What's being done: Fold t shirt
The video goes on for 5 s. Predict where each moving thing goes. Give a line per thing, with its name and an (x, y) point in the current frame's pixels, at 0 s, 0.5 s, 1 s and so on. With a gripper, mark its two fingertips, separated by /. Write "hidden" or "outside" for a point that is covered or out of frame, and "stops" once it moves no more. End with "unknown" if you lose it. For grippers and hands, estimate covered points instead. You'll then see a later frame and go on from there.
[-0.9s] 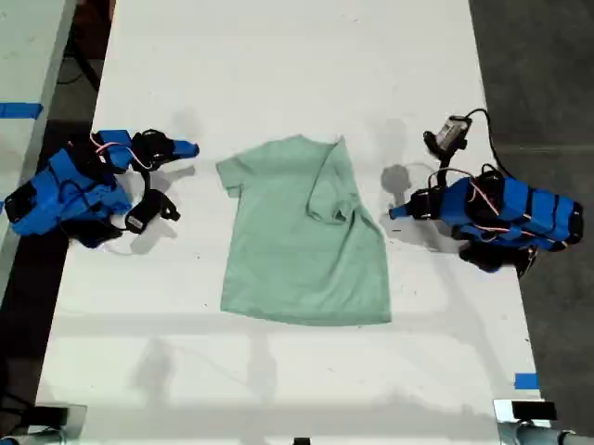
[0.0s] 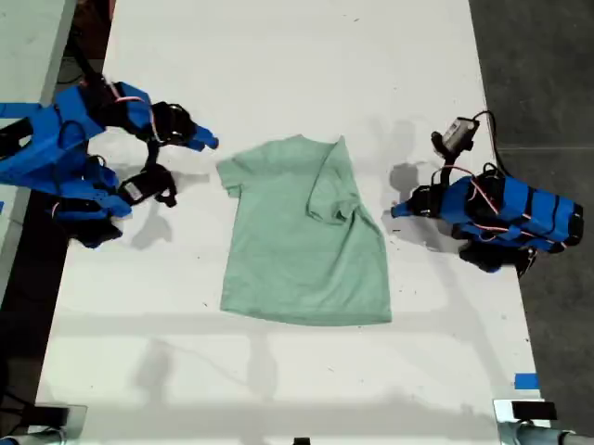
robot's left gripper: (211, 145)/(216, 144) (229, 174)/(250, 174) (222, 157)/(231, 155) (222, 158)/(232, 156) (229, 156)/(244, 153) (226, 172)/(240, 172) (224, 167)/(225, 167) (264, 155)/(265, 155) (297, 203)/(321, 211) (262, 123)/(272, 121) (219, 132)/(220, 132)

